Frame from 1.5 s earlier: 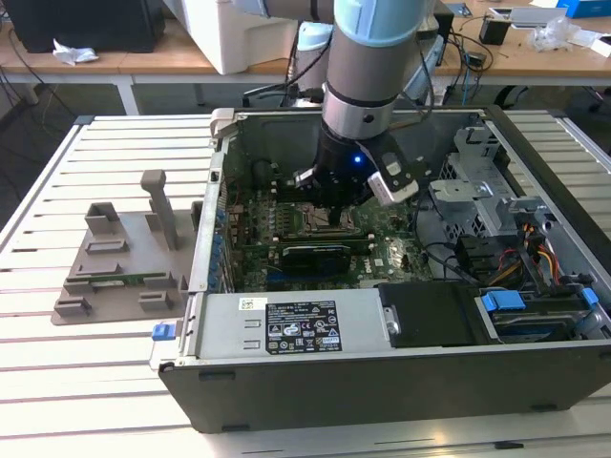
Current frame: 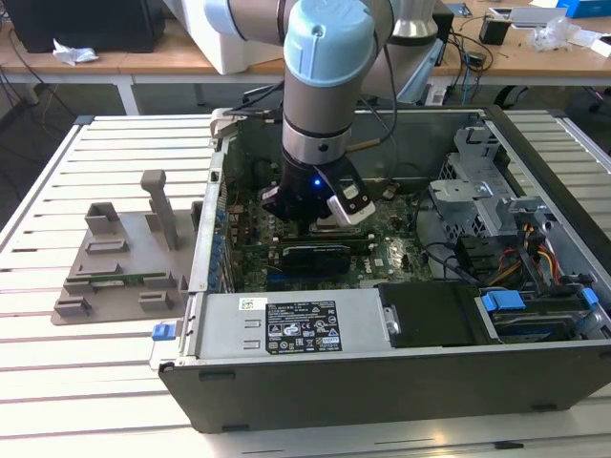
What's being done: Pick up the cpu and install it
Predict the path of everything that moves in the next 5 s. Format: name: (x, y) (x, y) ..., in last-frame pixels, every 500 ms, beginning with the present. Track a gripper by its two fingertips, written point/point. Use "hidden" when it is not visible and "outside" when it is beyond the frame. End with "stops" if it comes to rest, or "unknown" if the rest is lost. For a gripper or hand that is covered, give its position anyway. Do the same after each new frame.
gripper: (302, 231)/(302, 231) (302, 233)/(301, 233) (301, 231)/(300, 231) (301, 224)/(301, 224) (311, 217)/(311, 217) (325, 210)/(324, 210) (331, 212)/(330, 212) (331, 212)/(330, 212) (332, 197)/(332, 197) (333, 186)/(333, 186) (333, 184)/(333, 184)

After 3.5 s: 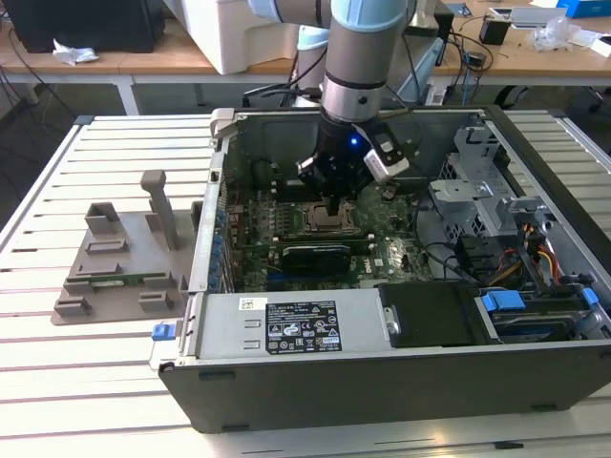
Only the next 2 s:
gripper: (331, 212)/(330, 212) (332, 197)/(332, 197) (333, 186)/(333, 186) stops

